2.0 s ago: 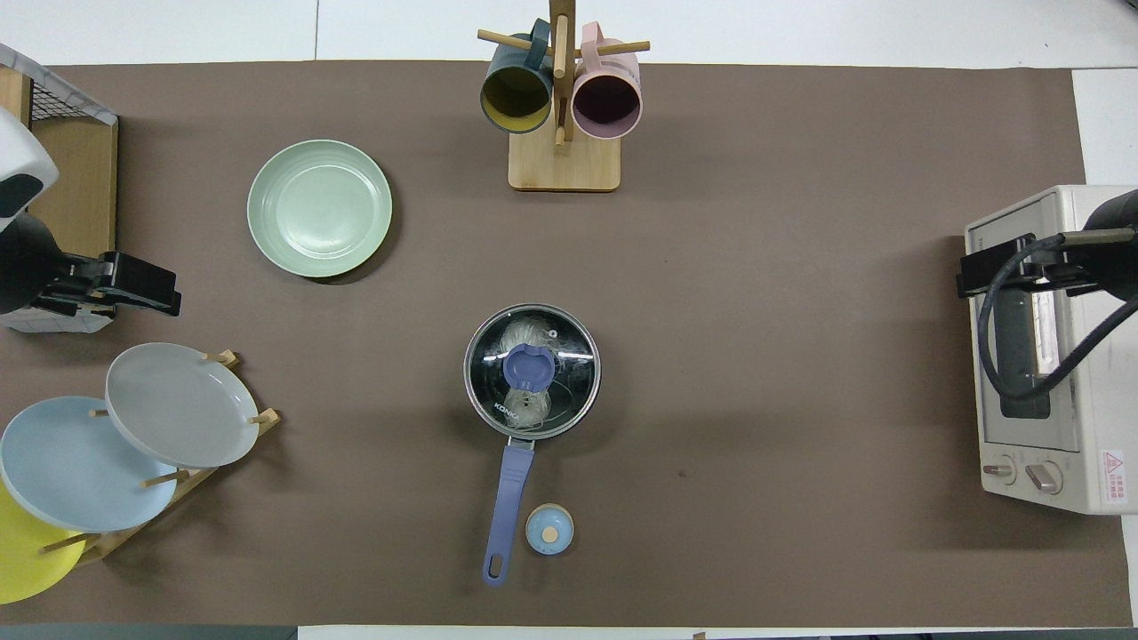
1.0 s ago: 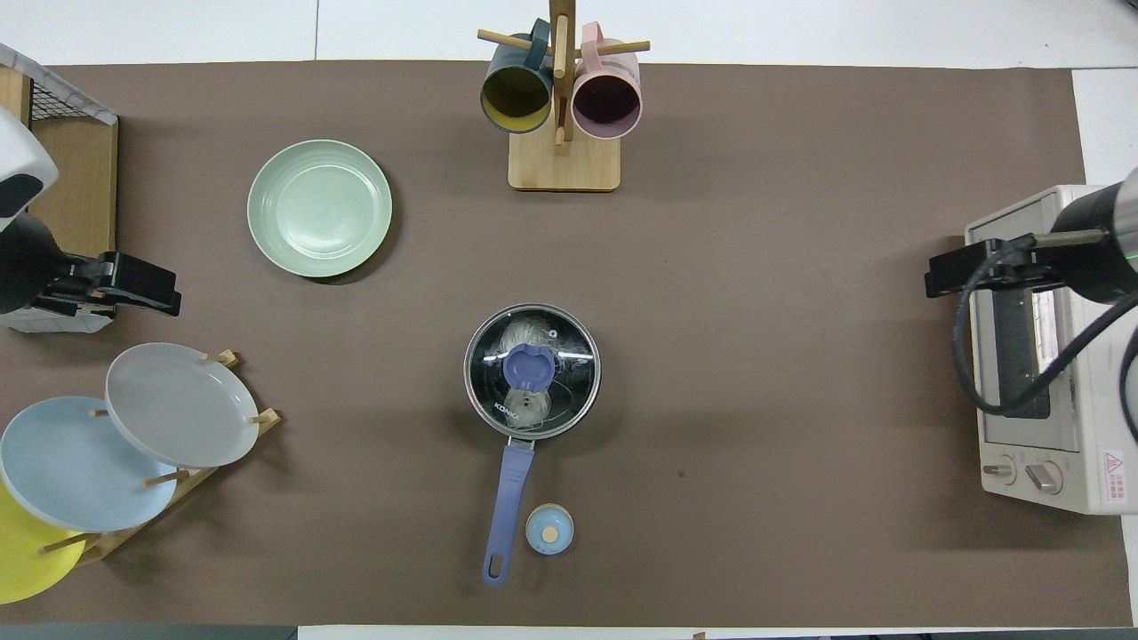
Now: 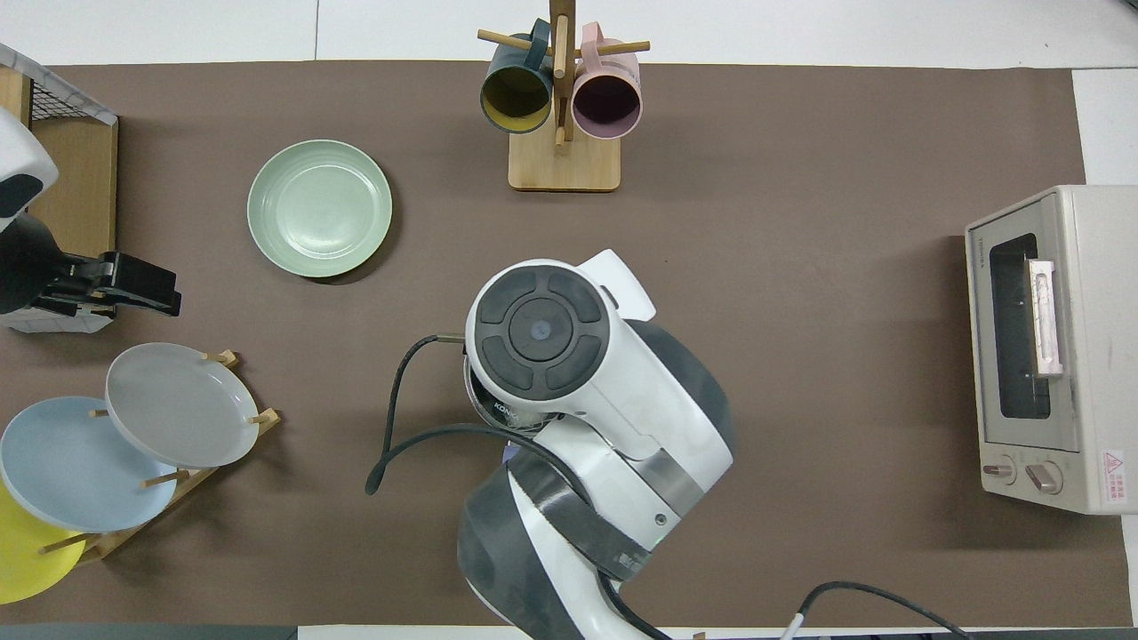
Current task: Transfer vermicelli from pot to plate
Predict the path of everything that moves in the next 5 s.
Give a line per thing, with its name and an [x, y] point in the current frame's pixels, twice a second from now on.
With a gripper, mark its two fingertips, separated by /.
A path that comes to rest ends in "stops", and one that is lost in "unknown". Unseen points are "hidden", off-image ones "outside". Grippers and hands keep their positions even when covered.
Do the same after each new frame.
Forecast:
glass lid with blue knob: [532, 370] hidden [532, 370] [532, 369] [547, 351] [646, 303] [780, 285] [795, 316] [800, 326] stops
robot's left gripper: [167, 301]/[69, 302] [167, 301]/[69, 302] [167, 301]/[69, 302] [167, 301]/[69, 302] [167, 301]/[69, 302] [167, 301]/[69, 302] [167, 301]/[69, 302] [167, 301]/[69, 302] [166, 300]/[69, 301] [226, 285]/[130, 283] [470, 313]/[391, 301]
robot's right gripper: [583, 361]/[504, 349] [565, 366]/[492, 359] [561, 368]/[491, 363] [553, 369]/[504, 366] [568, 346]/[517, 344] [679, 271]/[628, 279] [805, 267]/[757, 278] [823, 299]/[777, 307] [829, 318]/[783, 324] [874, 294]/[807, 304] [988, 259]/[898, 268]

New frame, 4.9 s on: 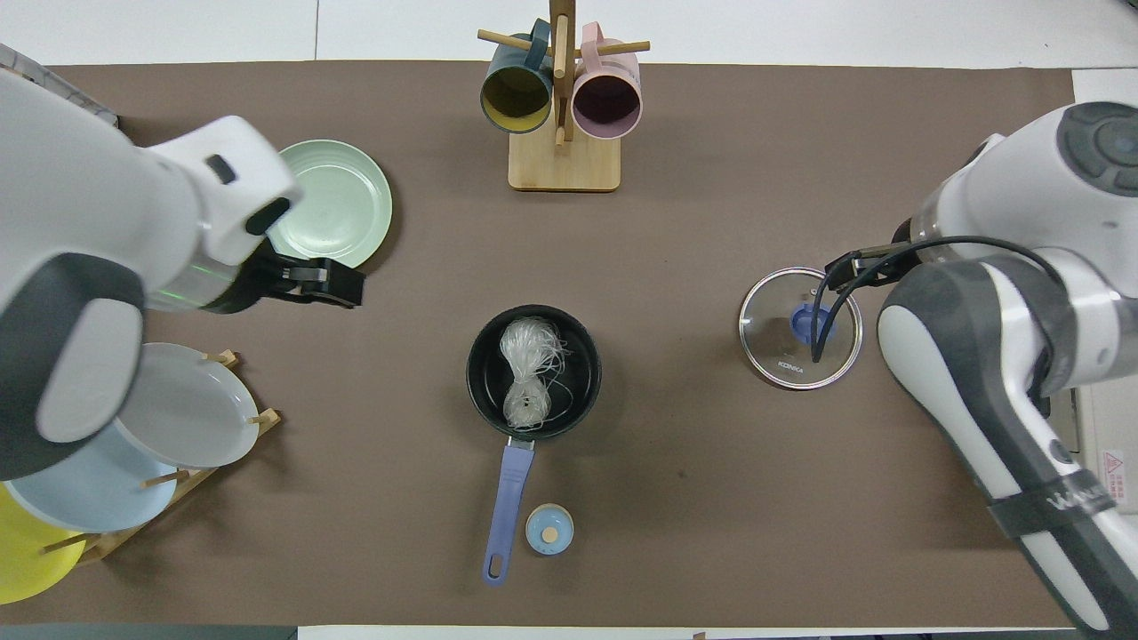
white vermicelli bundle: [528, 370] [528, 370] [528, 370] [530, 369] [533, 368] [497, 355] [321, 256] [308, 220] [315, 213] stops
robot's left gripper: [450, 309]/[369, 297] [550, 355]/[481, 347] [554, 368]/[489, 364] [566, 374]/[505, 373] [540, 366]/[525, 365] [499, 353]/[481, 353] [308, 246]/[290, 249] [299, 212]/[284, 213] [316, 212]/[302, 211] [305, 201]/[251, 198] [197, 235]/[112, 231]
robot's right gripper: [973, 261]/[886, 269] [1042, 268]/[942, 275] [1052, 276]/[950, 283] [1054, 270]/[951, 277] [1054, 267]/[951, 274] [1054, 273]/[951, 280] [1062, 274]/[959, 279] [1069, 282]/[965, 286] [1090, 318]/[984, 320] [1079, 298]/[974, 301] [1082, 298]/[977, 301]

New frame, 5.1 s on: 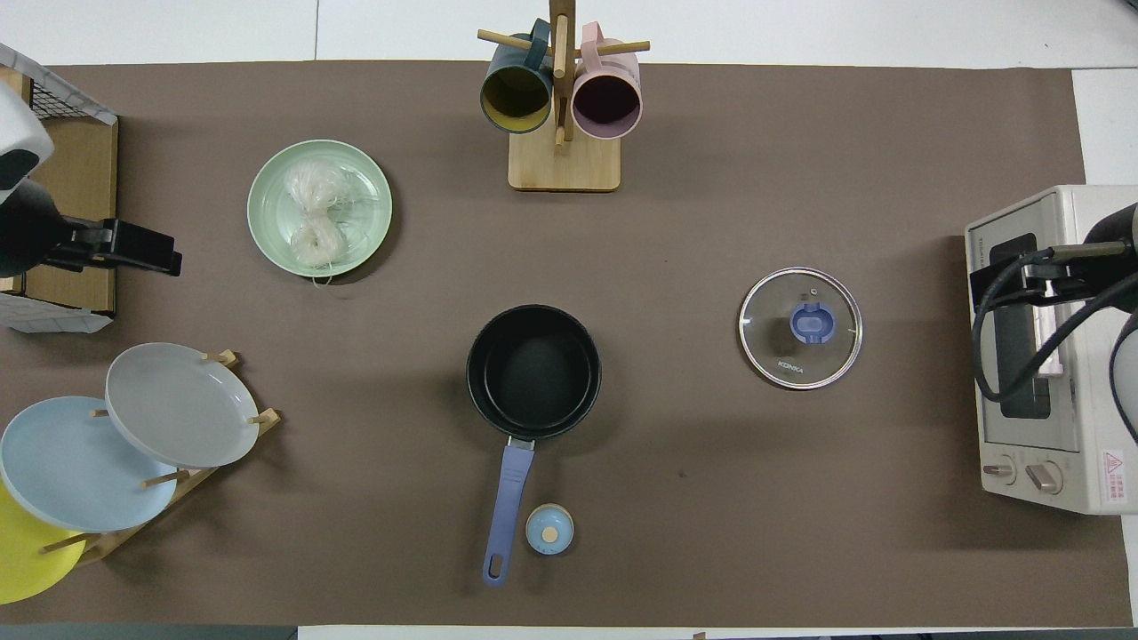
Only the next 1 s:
robot's left gripper: [168, 261]/[76, 258] [156, 286]/[60, 289] [136, 296]/[36, 298]

